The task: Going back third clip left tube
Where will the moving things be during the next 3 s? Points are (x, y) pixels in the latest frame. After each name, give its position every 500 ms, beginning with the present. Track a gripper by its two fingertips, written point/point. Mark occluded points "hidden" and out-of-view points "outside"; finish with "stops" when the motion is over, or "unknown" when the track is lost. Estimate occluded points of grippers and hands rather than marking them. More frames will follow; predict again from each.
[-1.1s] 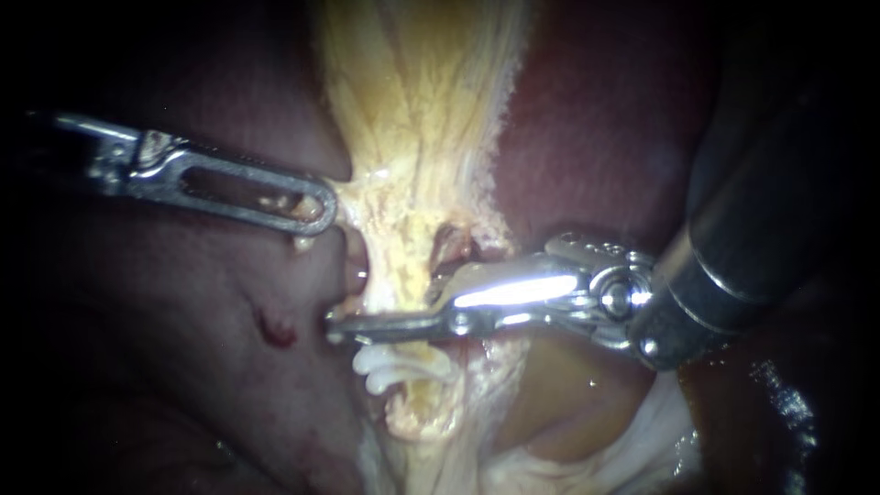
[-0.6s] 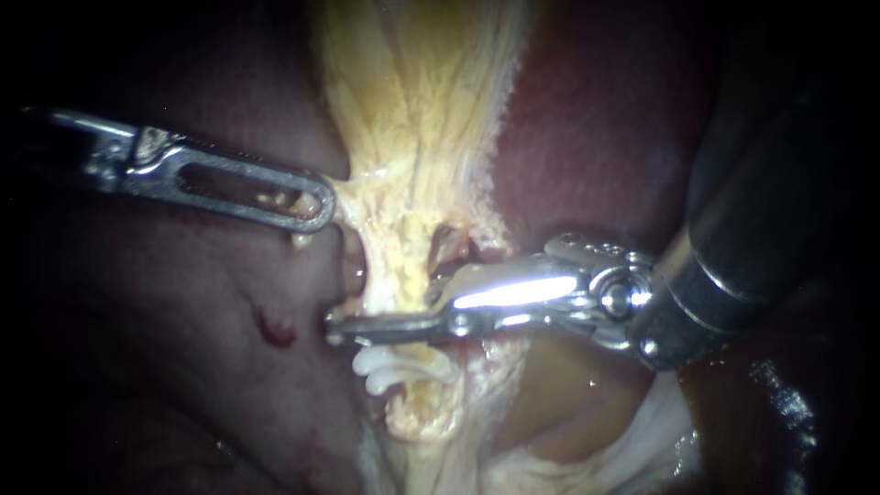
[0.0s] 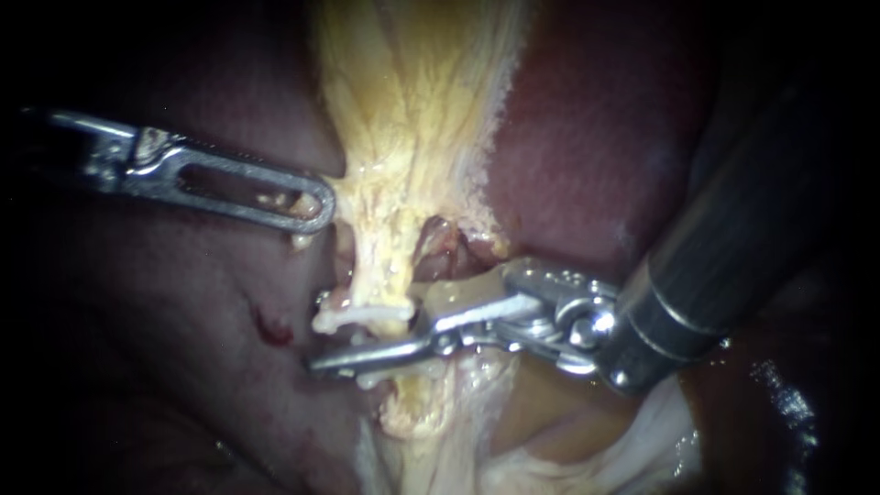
white surgical clip: (362, 316) (381, 292) (375, 296) (377, 296) (387, 298) (405, 298) (413, 294)
pale yellow duct: (392, 308) (403, 308) (399, 309) (399, 309) (407, 311) (422, 312) (428, 311)
left gripper: (334, 205)/(329, 212) (333, 208)/(327, 214) (331, 209)/(326, 216) (331, 209)/(326, 216) (347, 218)/(341, 226) (386, 230)/(379, 240) (408, 228)/(401, 238)
right gripper: (309, 366)/(322, 298) (344, 348)/(345, 269) (435, 342)/(425, 265) (532, 326)/(523, 237) (582, 322)/(573, 228) stops

